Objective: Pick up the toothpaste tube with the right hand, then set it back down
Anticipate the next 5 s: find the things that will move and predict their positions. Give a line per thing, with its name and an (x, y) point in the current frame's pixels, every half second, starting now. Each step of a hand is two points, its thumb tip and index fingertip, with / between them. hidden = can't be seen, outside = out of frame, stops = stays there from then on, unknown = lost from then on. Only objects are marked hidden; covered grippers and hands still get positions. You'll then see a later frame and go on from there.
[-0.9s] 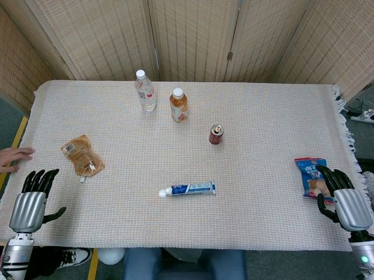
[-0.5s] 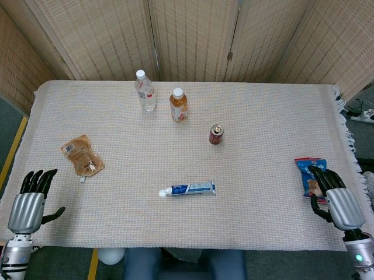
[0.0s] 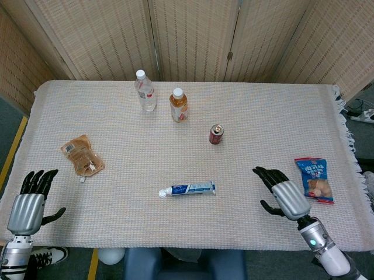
blue and white toothpaste tube: (189, 189) (189, 189) (189, 189) (189, 189) (187, 188) (180, 186) (173, 186) (167, 194) (165, 198) (167, 200) (164, 200)
left robot hand: (65, 208)/(57, 170) (63, 209)/(54, 171) (61, 210)/(53, 171) (58, 210)/(50, 171) (58, 208)/(50, 170) (75, 200)/(69, 161) (106, 197)/(109, 158) (133, 198)/(143, 161) (137, 199)/(150, 161) (139, 200)/(148, 160) (142, 203)/(148, 157)
right robot hand: (261, 201)/(253, 169) (212, 202)/(197, 173) (195, 199)/(182, 177) (190, 196)/(181, 182) (188, 194)/(181, 183) (184, 191)/(179, 181) (177, 191)/(174, 180) (172, 199)/(167, 187) (169, 204)/(165, 191) (169, 204)/(165, 192) (165, 205)/(162, 192)

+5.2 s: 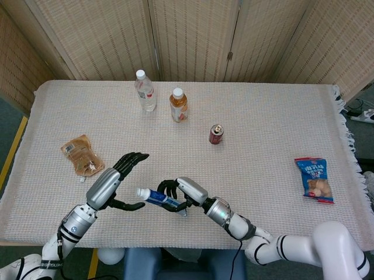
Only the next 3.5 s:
blue and white toothpaste tube: (161, 200) (154, 200) (151, 200) (149, 200) (152, 199) (166, 194) (174, 188) (175, 185)
left robot hand: (144, 204)/(148, 155) (142, 195)/(153, 155) (147, 199)/(157, 160) (149, 202)/(158, 164) (146, 201)/(154, 161) (133, 197)/(138, 157) (116, 190)/(117, 152) (89, 184)/(82, 145)
right robot hand: (162, 205)/(159, 192) (156, 206)/(152, 193) (151, 205)/(148, 192) (148, 205)/(145, 192) (152, 204)/(148, 192) (166, 199)/(161, 189) (182, 185)/(171, 171) (230, 171)/(215, 155)

